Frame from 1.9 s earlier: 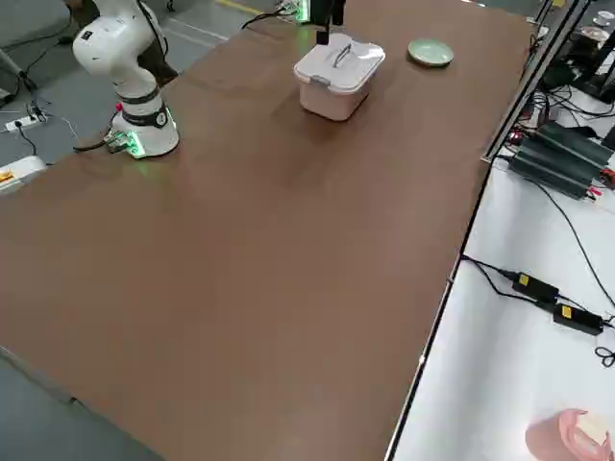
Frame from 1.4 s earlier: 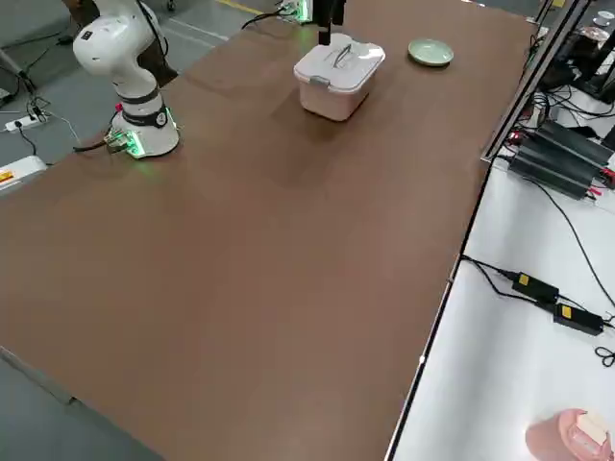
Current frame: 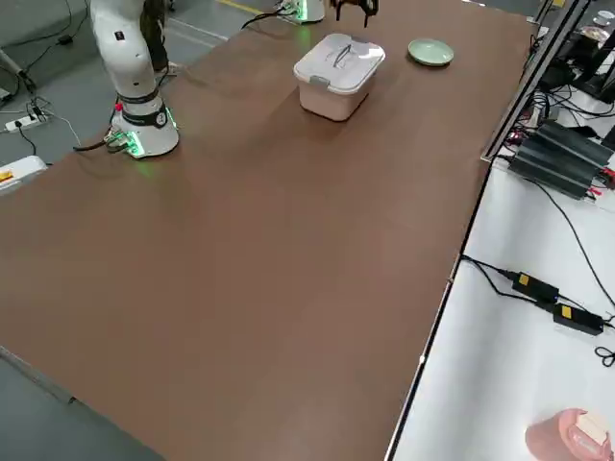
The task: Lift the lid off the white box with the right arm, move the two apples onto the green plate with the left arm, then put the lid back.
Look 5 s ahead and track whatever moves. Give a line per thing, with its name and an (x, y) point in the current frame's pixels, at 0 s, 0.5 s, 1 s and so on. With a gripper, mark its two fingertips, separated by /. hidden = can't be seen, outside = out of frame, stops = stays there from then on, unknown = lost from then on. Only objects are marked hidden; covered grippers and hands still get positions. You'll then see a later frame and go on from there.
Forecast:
white box lid with grey handle: (339, 61) (339, 61) (339, 61) (339, 61) (339, 61) (339, 61) (339, 61) (342, 62) (355, 64) (359, 72) (348, 90)
robot's right gripper: (364, 26)/(339, 20) (361, 36)/(338, 29) (356, 49)/(333, 43) (358, 49)/(336, 44) (359, 50)/(337, 46) (357, 61)/(335, 56) (350, 63)/(342, 61) (343, 59)/(341, 58) (350, 46)/(349, 46) (364, 73)/(363, 72) (359, 99)/(357, 97)

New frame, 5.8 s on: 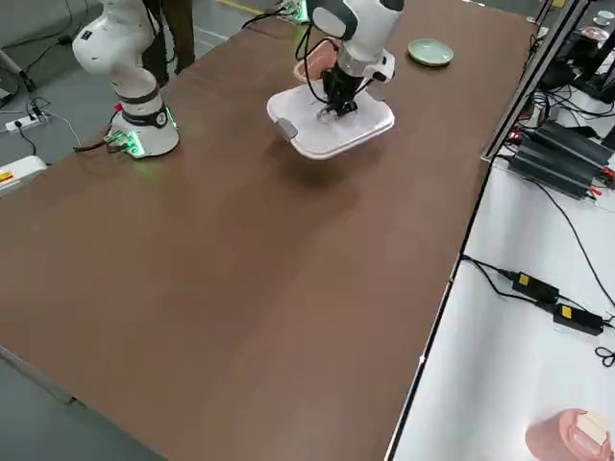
white box lid with grey handle: (331, 119) (330, 122) (328, 125) (327, 129) (327, 133) (326, 135) (326, 137) (326, 137) (330, 131) (334, 124) (338, 119)
red-orange apple: hidden hidden hidden hidden (329, 74) (337, 67) (378, 35) (413, 11) (424, 25) (435, 39) (444, 50)
robot's left gripper: (348, 36)/(356, 26) (335, 70)/(344, 60) (319, 82)/(327, 71) (315, 91)/(324, 80) (312, 95)/(319, 86) (314, 90)/(321, 83) (342, 42)/(348, 35) (420, 11)/(425, 4) (447, 32)/(452, 25) (441, 48)/(446, 42) (439, 48)/(445, 38)
robot's right gripper: (331, 111)/(330, 110) (330, 112)/(329, 111) (329, 116)/(328, 114) (329, 121)/(328, 119) (329, 127)/(327, 125) (329, 128)/(327, 127) (328, 131)/(326, 130) (327, 133)/(325, 132) (327, 134)/(326, 132) (330, 131)/(329, 129) (341, 111)/(339, 110)

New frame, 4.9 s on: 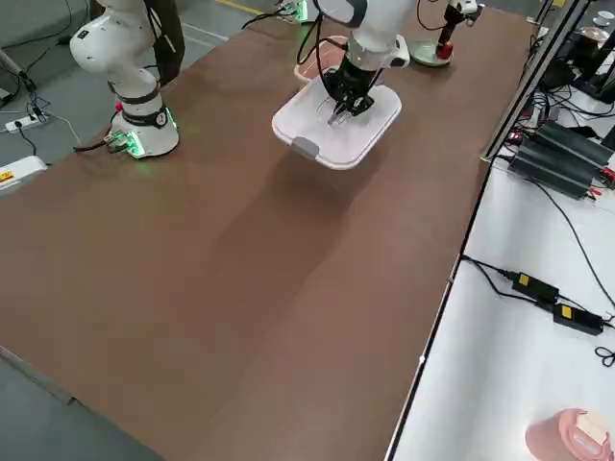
robot's left gripper: (439, 49)/(445, 40) (442, 16)/(450, 6) (421, 1)/outside (379, 23)/(386, 16) (349, 50)/(357, 40) (326, 68)/(335, 58) (329, 78)/(338, 67) (326, 80)/(335, 70) (336, 77)/(343, 68) (364, 41)/(369, 33) (415, 13)/(419, 6)
robot's right gripper: (338, 114)/(336, 113) (345, 111)/(343, 110) (349, 111)/(347, 110) (344, 119)/(342, 118) (340, 124)/(338, 123) (341, 124)/(339, 122) (341, 124)/(340, 122) (339, 126)/(338, 125) (342, 125)/(340, 124) (342, 125)/(341, 124) (347, 117)/(345, 115)

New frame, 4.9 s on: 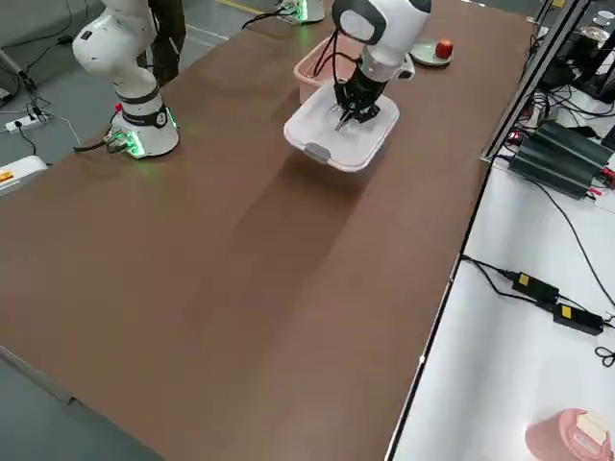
white box lid with grey handle: (342, 125) (343, 101) (344, 77) (344, 58) (341, 58) stops
dark red apple: hidden hidden hidden (443, 29) (439, 42) (433, 49) (428, 51) stops
robot's left gripper: (404, 15)/(408, 9) (436, 4)/outside (440, 6)/outside (443, 30)/(448, 22) (440, 41)/(444, 33) (429, 49)/(433, 41) (431, 47)/(436, 38) (447, 23)/(452, 12) outside outside outside
robot's right gripper: (345, 120)/(343, 119) (350, 91)/(349, 90) (350, 65)/(349, 64) (345, 56)/(344, 55) (344, 59)/(343, 58) (341, 56)/(340, 55) (342, 60)/(340, 59) (341, 60)/(339, 60) (341, 62)/(338, 59) (354, 64)/(337, 51) (371, 61)/(353, 43)

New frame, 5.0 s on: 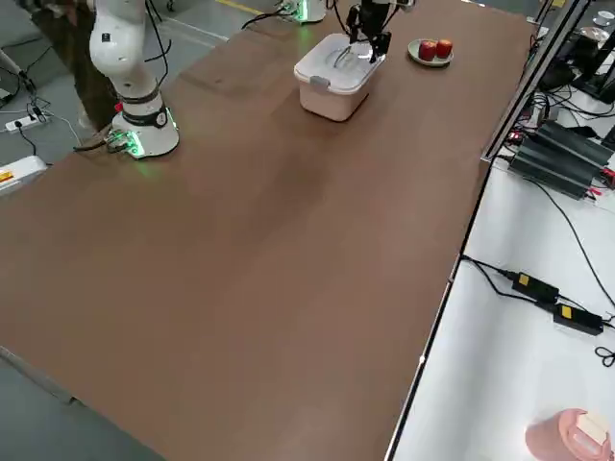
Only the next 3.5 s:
robot's right gripper: (371, 61)/(353, 43) (371, 125)/(358, 102) (329, 157)/(334, 130) (303, 96)/(322, 74) (301, 72)/(323, 53) (299, 70)/(321, 51) stops

